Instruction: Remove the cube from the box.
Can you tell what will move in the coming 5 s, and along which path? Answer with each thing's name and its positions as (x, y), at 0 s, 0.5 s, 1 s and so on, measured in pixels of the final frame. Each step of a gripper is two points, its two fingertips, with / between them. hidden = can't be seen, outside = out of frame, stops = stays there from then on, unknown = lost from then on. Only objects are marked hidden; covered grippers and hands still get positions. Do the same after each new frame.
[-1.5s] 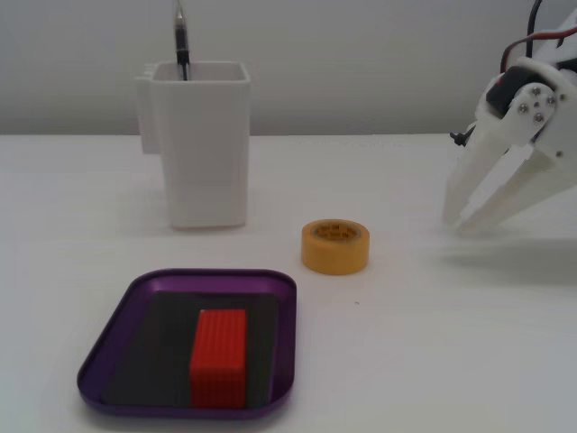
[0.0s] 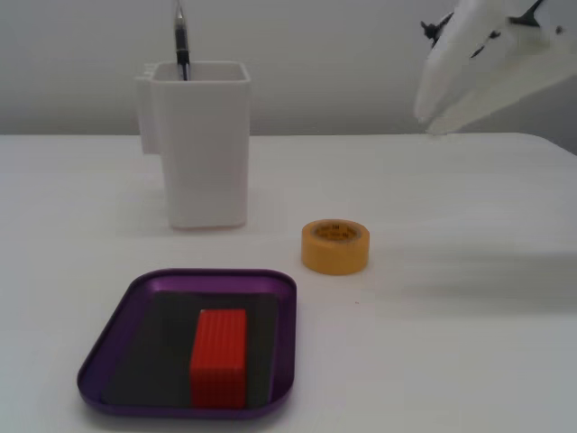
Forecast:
red block: (218, 358) (218, 358) (218, 358) (218, 358) (233, 359) (245, 268) (332, 138) (408, 248) (420, 308) (420, 325) (420, 325)
purple tray: (194, 344) (194, 344) (194, 344) (194, 344) (186, 346) (182, 348) stops
white robot gripper: (421, 120)/(431, 133) (261, 226)/(378, 247) (163, 349)/(291, 355) (164, 350)/(281, 354) (189, 358)/(274, 353) (200, 276)/(277, 266) (280, 152)/(361, 133) (362, 255)/(429, 238) (377, 308)/(440, 295) (377, 312)/(445, 305) (333, 163)/(424, 192)

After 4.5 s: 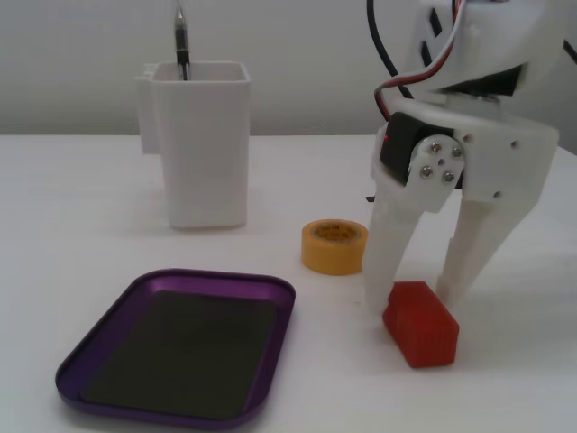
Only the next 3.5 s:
white robot gripper: (377, 312)/(445, 305) (333, 163)/(424, 192) (375, 72)/(433, 140) (401, 132)/(438, 178) (426, 192)/(444, 216) (436, 216)/(446, 231) stops

